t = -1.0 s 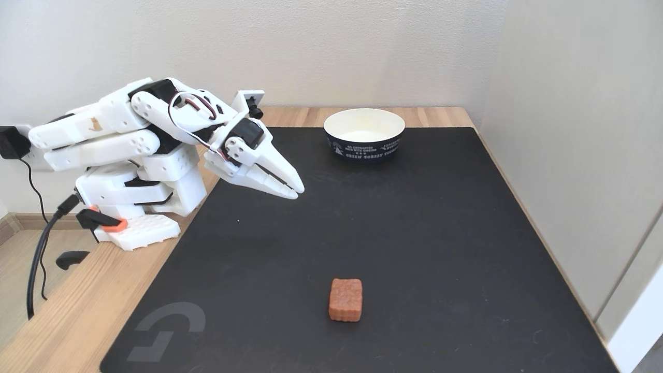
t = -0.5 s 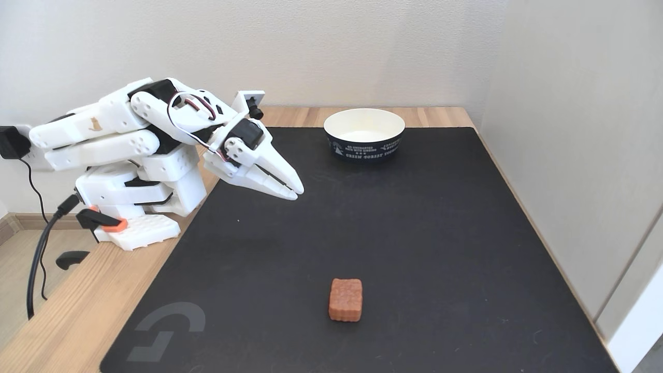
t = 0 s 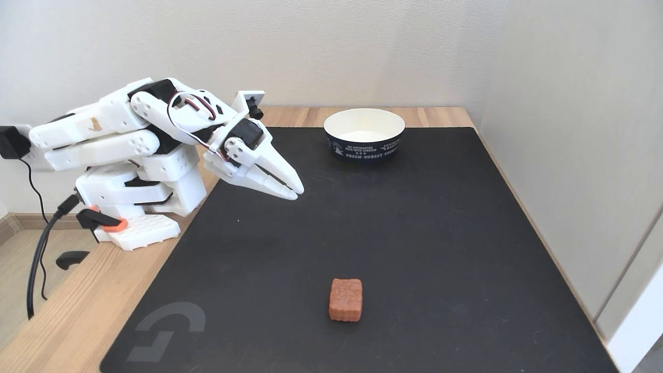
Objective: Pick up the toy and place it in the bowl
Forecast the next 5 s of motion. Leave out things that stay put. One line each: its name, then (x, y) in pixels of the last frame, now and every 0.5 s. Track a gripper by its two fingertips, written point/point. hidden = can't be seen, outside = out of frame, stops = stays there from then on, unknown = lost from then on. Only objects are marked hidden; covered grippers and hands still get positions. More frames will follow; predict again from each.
brown toy block: (346, 299) (346, 299) (346, 299) (346, 299) (346, 299) (346, 299) (346, 299) (346, 299) (352, 286) (385, 221) (404, 150)
gripper: (297, 199)/(298, 198) (297, 199)/(298, 198) (297, 199)/(298, 198) (298, 197)/(329, 160) (282, 159)/(326, 127) (282, 212)/(347, 208) (308, 276)/(378, 277) (307, 303)/(371, 308) (309, 307)/(335, 309) (311, 306)/(323, 307) (404, 133)/(414, 127)

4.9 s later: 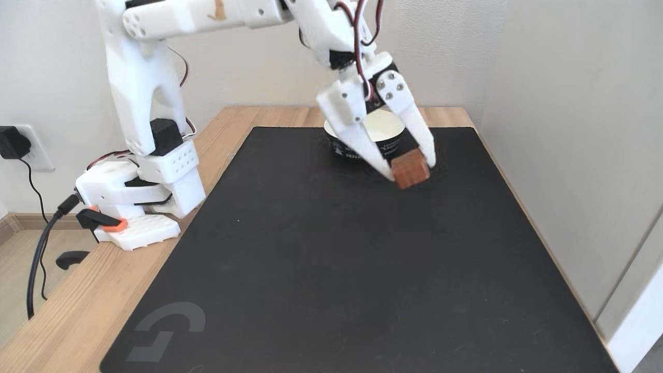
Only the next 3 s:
brown toy block: (410, 169) (378, 74) (353, 116) (361, 132) (367, 144) stops
gripper: (398, 178)/(410, 172) (373, 82)/(379, 77) (351, 119)/(360, 114) (370, 101)/(372, 99) (337, 147)/(337, 146) (299, 195)/(299, 195) (298, 196)/(298, 196)

